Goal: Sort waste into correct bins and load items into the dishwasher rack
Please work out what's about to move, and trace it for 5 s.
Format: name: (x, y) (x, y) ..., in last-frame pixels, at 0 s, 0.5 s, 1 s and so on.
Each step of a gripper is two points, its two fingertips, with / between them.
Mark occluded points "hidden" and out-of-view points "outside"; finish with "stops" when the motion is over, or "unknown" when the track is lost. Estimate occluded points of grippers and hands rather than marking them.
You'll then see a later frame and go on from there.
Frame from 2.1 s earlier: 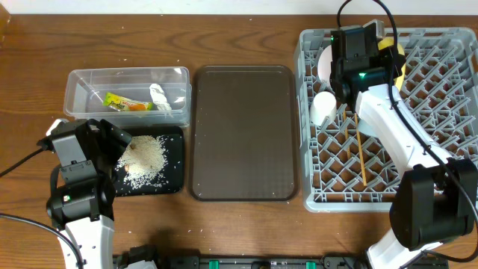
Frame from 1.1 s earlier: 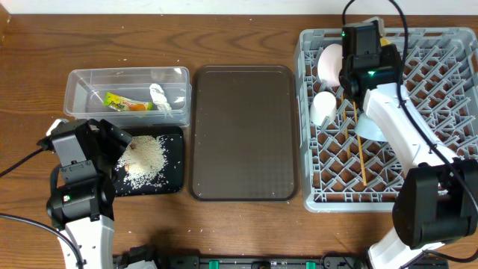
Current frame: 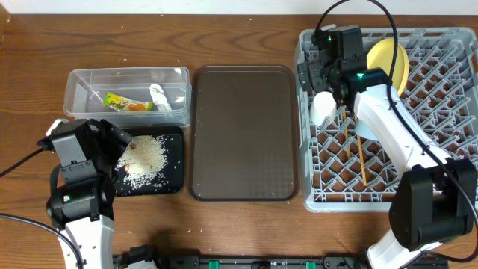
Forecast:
robot's right gripper: (303, 71)/(338, 61) (300, 71)/(335, 61) (302, 80)/(337, 70) (331, 70)/(377, 59) (355, 109)/(407, 100) (366, 154)/(409, 157) (357, 150)/(397, 151) (354, 151)/(393, 153) stops

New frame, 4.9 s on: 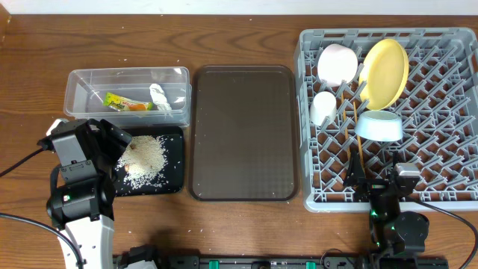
robot's left gripper: (87, 158)/(112, 127) (95, 171)/(121, 140) (113, 172)/(139, 150) (121, 155)/(147, 142) (127, 159)/(152, 146) (125, 156)/(162, 150) (123, 154)/(163, 151) stops

